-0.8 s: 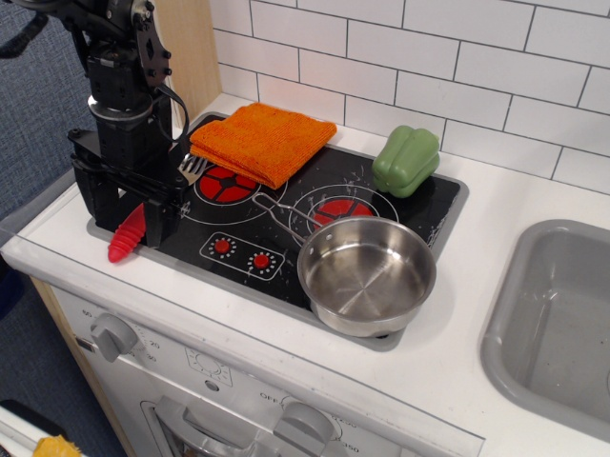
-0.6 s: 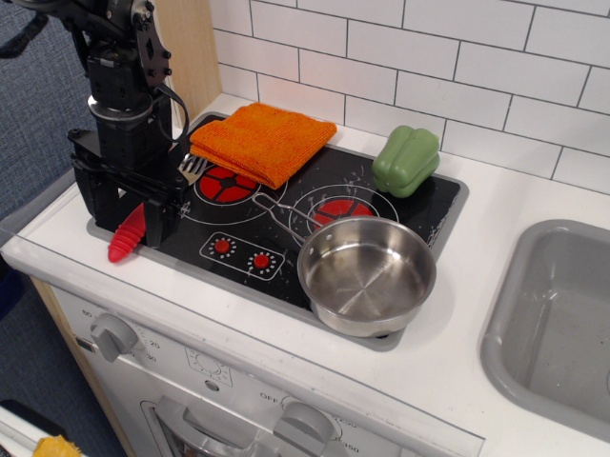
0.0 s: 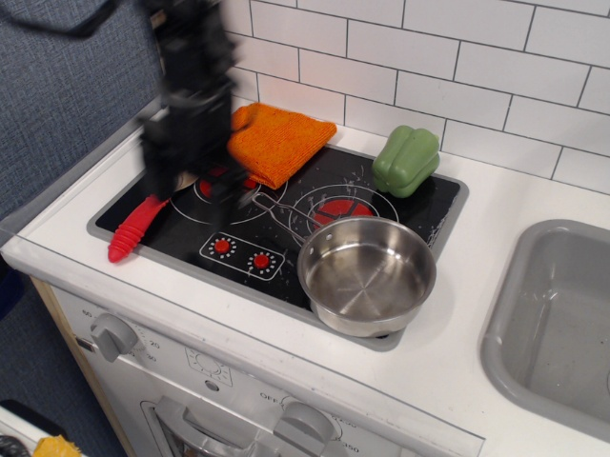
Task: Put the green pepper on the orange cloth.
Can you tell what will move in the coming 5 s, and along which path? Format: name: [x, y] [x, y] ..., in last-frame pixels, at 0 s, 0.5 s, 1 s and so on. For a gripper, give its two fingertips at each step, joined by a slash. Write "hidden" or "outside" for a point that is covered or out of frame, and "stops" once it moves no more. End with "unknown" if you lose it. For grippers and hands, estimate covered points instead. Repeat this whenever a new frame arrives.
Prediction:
green pepper: [406, 161] [406, 161] [409, 158] [412, 153] [414, 153] [413, 152] [406, 153] [341, 117] [273, 112] [247, 123] [246, 130]
black robot gripper: [162, 197]/[220, 222] [314, 162]/[377, 185] [358, 167]/[421, 189] [364, 168]/[423, 191] [357, 149]/[412, 174] [364, 163]/[417, 186] [366, 172]/[414, 192] [307, 139]/[350, 158] [238, 135]/[281, 155] [210, 140]/[256, 161] [207, 139]/[256, 160]

